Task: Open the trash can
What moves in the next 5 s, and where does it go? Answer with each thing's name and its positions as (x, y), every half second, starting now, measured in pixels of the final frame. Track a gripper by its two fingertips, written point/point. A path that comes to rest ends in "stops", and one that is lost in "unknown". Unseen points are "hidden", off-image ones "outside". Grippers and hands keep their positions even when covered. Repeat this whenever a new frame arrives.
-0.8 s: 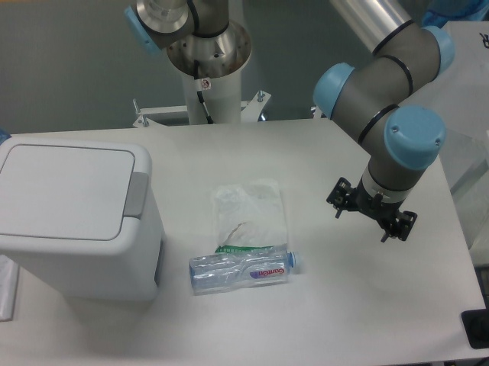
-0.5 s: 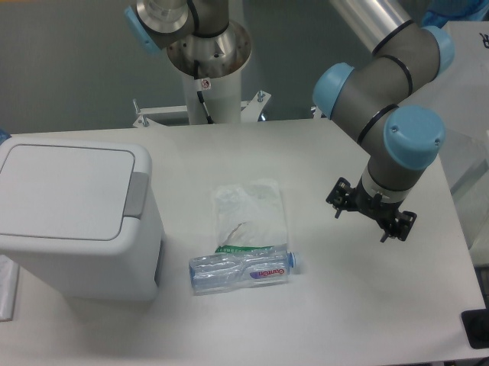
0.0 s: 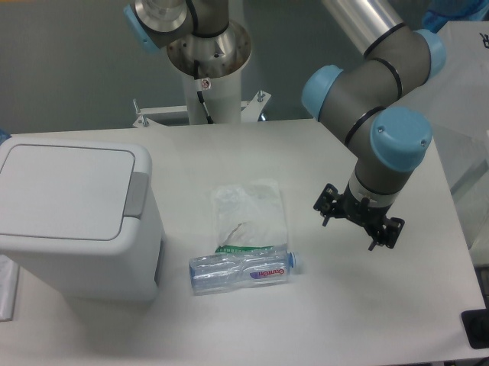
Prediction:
gripper: (364, 258)/(321, 236) (332, 269)/(283, 254) (278, 265)/(223, 245) (214, 249)/(159, 221) (194, 251)/(140, 225) (190, 247)/(138, 221) (190, 246)/(138, 221) (190, 245)/(137, 220) (177, 238)/(124, 212) (173, 241)/(120, 214) (190, 245)/(136, 222)

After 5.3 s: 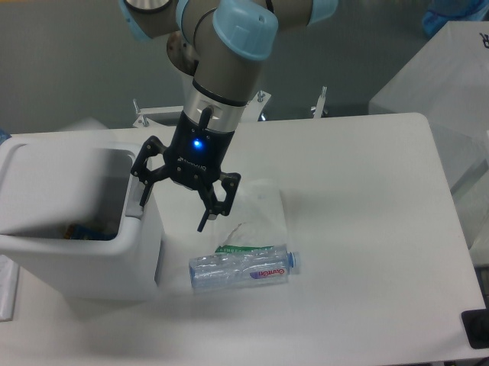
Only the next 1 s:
white trash can lid: (50, 178) (5, 160) (5, 160)
gripper: (192, 245)/(138, 223) (192, 244)/(136, 224) (215, 263)/(155, 242)

